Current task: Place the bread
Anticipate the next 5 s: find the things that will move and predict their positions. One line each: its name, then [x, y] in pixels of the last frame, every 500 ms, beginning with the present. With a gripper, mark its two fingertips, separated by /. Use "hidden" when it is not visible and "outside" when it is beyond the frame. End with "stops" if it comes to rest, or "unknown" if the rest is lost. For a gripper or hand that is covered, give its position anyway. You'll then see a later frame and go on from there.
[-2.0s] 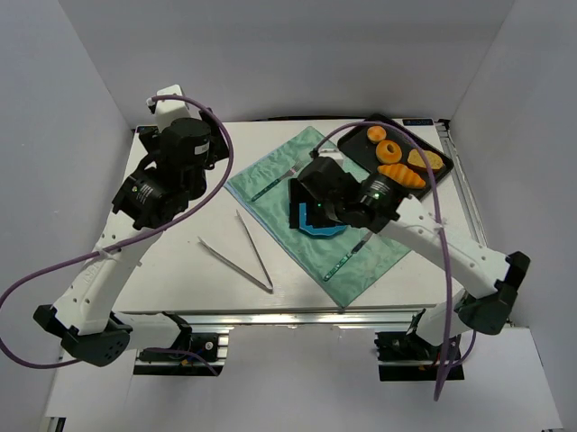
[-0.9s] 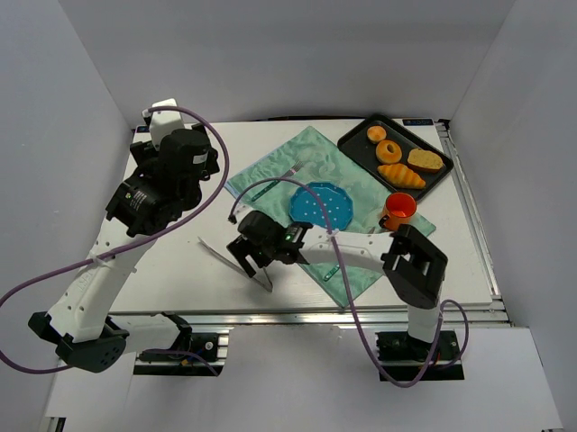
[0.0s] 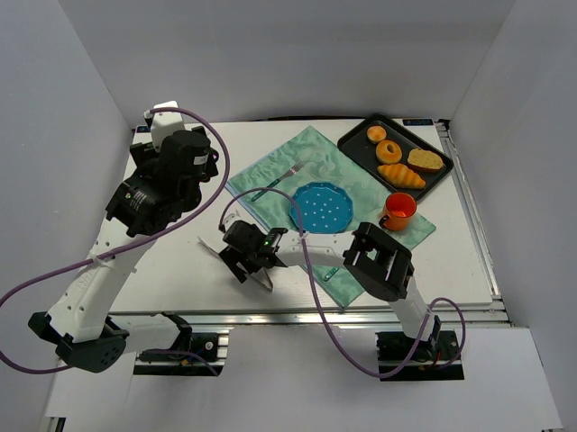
metal tongs: [243, 257] [249, 245] [283, 189] [392, 144] [400, 147] [401, 149] [399, 148] [400, 144] [373, 167] [324, 216] [318, 218]
ring-shaped bagel: [389, 152] [389, 152] [389, 152] [389, 152] [389, 152] [389, 152] [390, 147] [392, 137] [363, 160] [308, 209] [306, 212]
robot's left gripper: [158, 167]/[198, 155] [149, 157]/[191, 144] [136, 147]/[179, 132] [160, 145]/[201, 135] [177, 144]/[217, 139] [182, 143]/[221, 139] [182, 142]/[221, 138] [181, 142]/[220, 138] [174, 145]/[214, 140] [169, 147]/[210, 139] [164, 149]/[205, 140]
robot's right gripper: [240, 274]/[260, 256] [246, 266]/[257, 257] [282, 179]/[298, 178] [390, 141]/[405, 147] [399, 152]/[413, 157] [395, 148]/[412, 153] [391, 157]/[409, 162] [394, 158]/[405, 160] [365, 159]/[377, 160] [321, 220]/[331, 219] [315, 222]/[334, 220]

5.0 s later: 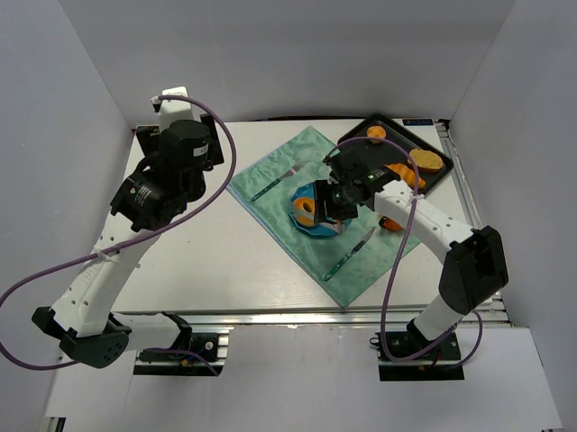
metal tongs: [318, 220] [319, 205] [364, 142] [379, 144] [378, 149] [379, 143] [359, 189] [347, 221] [347, 212] [298, 213] [255, 254]
small round bun: [376, 134] [376, 134] hidden [376, 134] [376, 134] [376, 124] [347, 172] [332, 207] stops
robot's left gripper: [164, 149]/[205, 140] [167, 150]/[207, 142] [171, 149]/[211, 142] [186, 148]/[225, 145] [192, 149]/[229, 148] [191, 148]/[228, 146] [181, 149]/[220, 144] [181, 151]/[221, 145] [181, 153]/[221, 146] [181, 154]/[221, 148] [172, 157]/[212, 148]
robot's right gripper: [315, 222]/[333, 220] [317, 208]/[337, 207] [360, 142]/[380, 147] [373, 143]/[391, 148] [371, 151]/[386, 155] [376, 144]/[385, 147] [347, 193]/[356, 193] [342, 228]/[355, 229] [343, 217]/[361, 218] [300, 219]/[317, 215] [256, 270]/[269, 261]

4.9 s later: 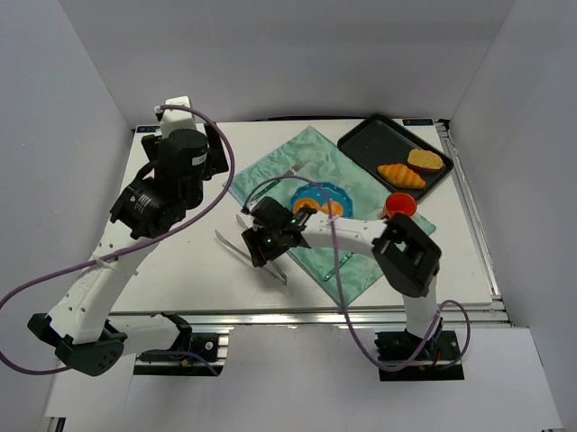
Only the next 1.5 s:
robot's left gripper: [173, 156]/[213, 147] [169, 157]/[209, 148] [156, 149]/[197, 136] unknown
robot's right gripper: [254, 264]/[268, 255] [252, 275]/[273, 259] [273, 214]/[305, 205] unknown

